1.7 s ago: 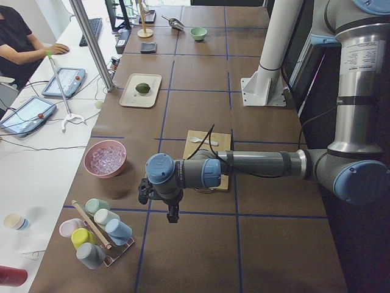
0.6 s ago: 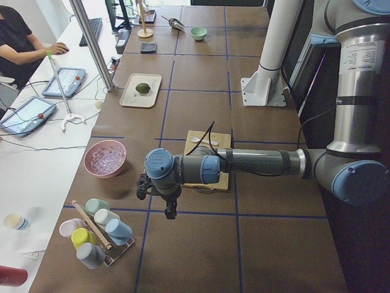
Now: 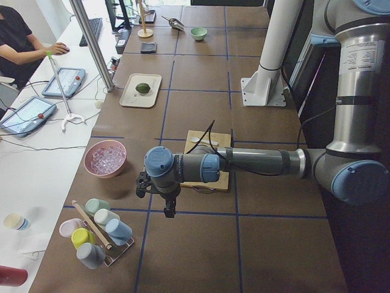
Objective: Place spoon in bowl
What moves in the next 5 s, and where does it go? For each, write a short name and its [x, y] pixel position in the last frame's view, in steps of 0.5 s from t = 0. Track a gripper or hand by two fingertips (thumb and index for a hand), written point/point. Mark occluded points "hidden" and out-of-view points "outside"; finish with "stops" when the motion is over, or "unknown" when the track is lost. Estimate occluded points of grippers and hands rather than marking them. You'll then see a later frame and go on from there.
green bowl: [199, 34] [199, 34] [199, 34] [199, 34] [199, 34] [199, 34] [198, 33] [195, 29] [189, 25] [183, 31] [185, 57]
robot's right gripper: [194, 4]/[194, 0] [192, 4]/outside [192, 10]/[193, 6] [193, 22]/[194, 18] [195, 29]/[196, 25] [196, 30]/[197, 26] [196, 31]/[197, 29] [195, 29]/[195, 29] [190, 20]/[190, 20] [184, 24]/[184, 24] [190, 54]/[190, 54]

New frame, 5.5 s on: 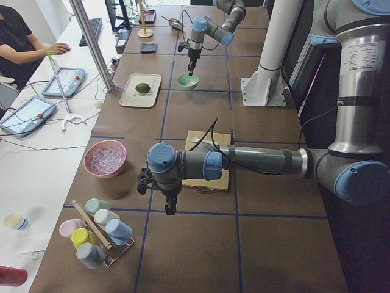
hand on the left: [63, 47]/[69, 48] [63, 47]/[70, 48] [63, 47]/[70, 48] [63, 47]/[70, 48] [63, 47]/[70, 48] [63, 47]/[70, 48] [60, 46]/[67, 48] [55, 45]/[61, 46] [49, 43]/[54, 45] [44, 47]/[49, 49] [41, 60]/[46, 62]
hand on the right: [54, 48]/[60, 46] [54, 48]/[60, 46] [54, 48]/[60, 46] [54, 48]/[60, 46] [54, 48]/[60, 46] [54, 48]/[60, 46] [52, 49]/[58, 48] [48, 51]/[53, 52] [45, 53]/[48, 55] [42, 55]/[44, 59] [42, 56]/[44, 60]
robot's left gripper: [174, 211]/[177, 189] [174, 212]/[177, 190] [174, 213]/[177, 191] [173, 211]/[177, 189] [171, 206]/[175, 184] [179, 157]/[181, 140] [192, 140]/[192, 125] [196, 145]/[196, 132] [202, 146]/[202, 132] [204, 149]/[204, 136] [204, 150]/[204, 138]
robot's right gripper: [191, 76]/[191, 76] [192, 80]/[193, 80] [193, 79]/[193, 79] [192, 80]/[194, 75] [191, 78]/[195, 72] [190, 67]/[193, 60] [181, 51]/[184, 44] [178, 35]/[179, 29] [178, 31]/[179, 25] stops

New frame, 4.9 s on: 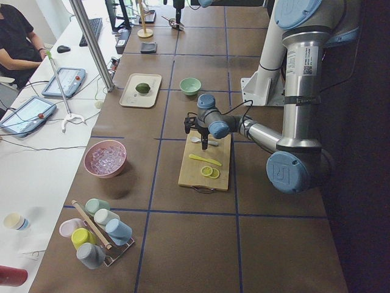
white spoon: [204, 141] [204, 141] [204, 141] [203, 142] [202, 137] [203, 121] [203, 106] [201, 92] [195, 85] stops
hand on the left: [41, 60]/[46, 62] [40, 61]/[45, 63] [40, 61]/[44, 62] [40, 60]/[44, 62] [38, 55]/[42, 57] [31, 40]/[35, 43] [24, 26]/[28, 29] [18, 12]/[22, 15] [13, 3]/[16, 5] [9, 3]/[12, 6] [7, 4]/[9, 7]
robot's left gripper: [204, 150]/[204, 138] [204, 149]/[204, 138] [204, 148]/[204, 137] [204, 145]/[204, 140] [204, 144]/[204, 142] [206, 141]/[206, 138] [208, 119]/[208, 117] [202, 92]/[202, 90] [195, 86]/[195, 85] [196, 81]/[195, 80] [198, 83]/[197, 79]
robot's right gripper: [178, 29]/[179, 23] [178, 29]/[179, 23] [178, 29]/[179, 23] [179, 29]/[179, 23] [179, 29]/[179, 23] [179, 28]/[179, 22] [182, 21]/[182, 15] [191, 11]/[189, 6] [196, 7]/[194, 3] stops

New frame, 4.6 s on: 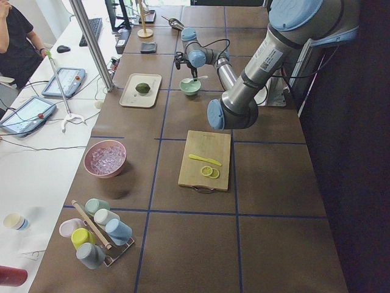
white spoon: [194, 79] [195, 83] [195, 87] hidden hidden hidden [195, 87] stops
hand on the left: [9, 4]/[11, 7] [6, 4]/[8, 7] [10, 10]/[13, 13] [29, 31]/[32, 34] [46, 50]/[50, 53] [43, 55]/[48, 57] [41, 60]/[45, 61] stops
hand on the right: [43, 56]/[46, 59] [43, 56]/[46, 59] [44, 55]/[47, 57] [45, 52]/[50, 52] [46, 50]/[52, 48] [45, 53]/[49, 53] [44, 55]/[47, 57] stops
robot's left gripper: [196, 82]/[196, 80] [198, 84]/[197, 77] [197, 86]/[195, 75] [190, 98]/[190, 86] [179, 120]/[181, 107] [164, 170]/[170, 152] [168, 216]/[174, 193] [174, 222]/[179, 199] [177, 224]/[181, 200] stops

